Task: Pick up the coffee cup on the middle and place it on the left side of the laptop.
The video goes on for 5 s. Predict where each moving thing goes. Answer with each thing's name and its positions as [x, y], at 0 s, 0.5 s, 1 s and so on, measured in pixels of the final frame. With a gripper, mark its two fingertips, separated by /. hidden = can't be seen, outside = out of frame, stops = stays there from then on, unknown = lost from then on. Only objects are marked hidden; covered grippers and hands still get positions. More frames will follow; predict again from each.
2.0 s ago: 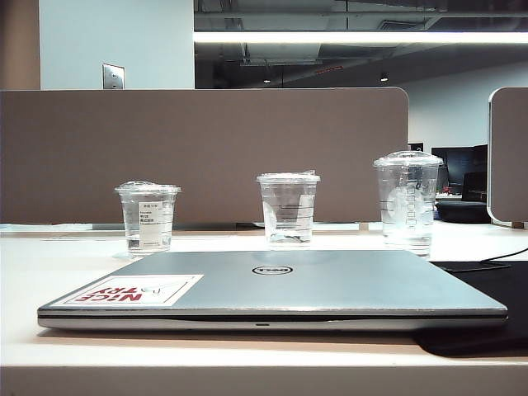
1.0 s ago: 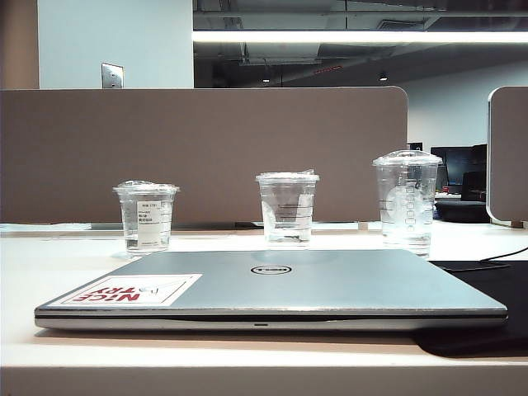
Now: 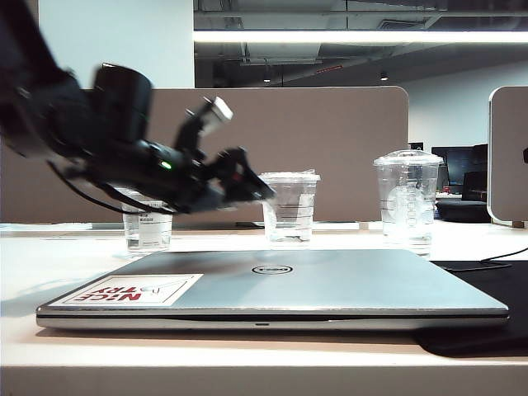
medium clear plastic cup with flat lid: [288, 209] [288, 209] [288, 209] [288, 209] [290, 208] [284, 154] [181, 119] [102, 178] [67, 207] [69, 223] [71, 225]
robot's left gripper: [241, 203]/[278, 196] [252, 235]/[295, 233] [266, 232]/[307, 227] [278, 232]/[318, 226] [285, 230]/[312, 225] [281, 172]/[308, 165] [176, 140]/[204, 132] [89, 203]/[125, 199] [51, 227]/[90, 225] [63, 245]/[105, 239] [58, 247]/[108, 240]
robot's right gripper: outside outside outside outside outside outside outside [480, 173]/[480, 173] [472, 172]/[472, 172] [472, 177]/[472, 177] [472, 179]/[472, 179]

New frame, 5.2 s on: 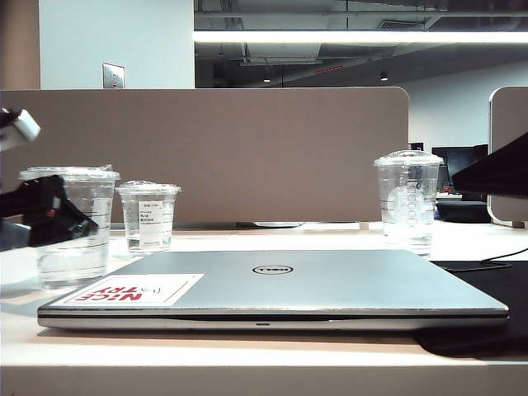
robot's left gripper: [45, 237]/[98, 229] [17, 209]/[68, 197] [27, 188]/[28, 187] outside outside outside outside outside outside outside outside
robot's right gripper: [472, 179]/[472, 179] [472, 179]/[472, 179] [481, 172]/[481, 172] outside outside outside outside outside outside outside outside

